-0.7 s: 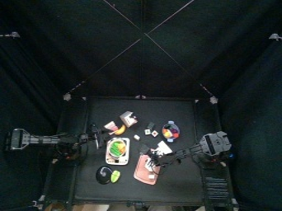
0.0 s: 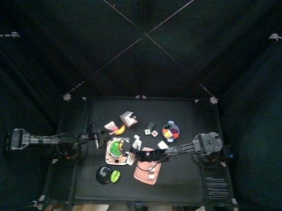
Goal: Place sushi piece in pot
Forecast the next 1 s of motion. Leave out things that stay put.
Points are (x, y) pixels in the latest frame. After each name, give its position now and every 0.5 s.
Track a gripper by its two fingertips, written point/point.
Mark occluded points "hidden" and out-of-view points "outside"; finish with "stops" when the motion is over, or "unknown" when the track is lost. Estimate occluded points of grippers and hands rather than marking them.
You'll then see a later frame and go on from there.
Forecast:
dark green sushi roll piece: (123, 146) (118, 145) (117, 145)
right gripper: (121, 148)/(124, 142) (116, 148)/(119, 142) (115, 148)/(119, 141)

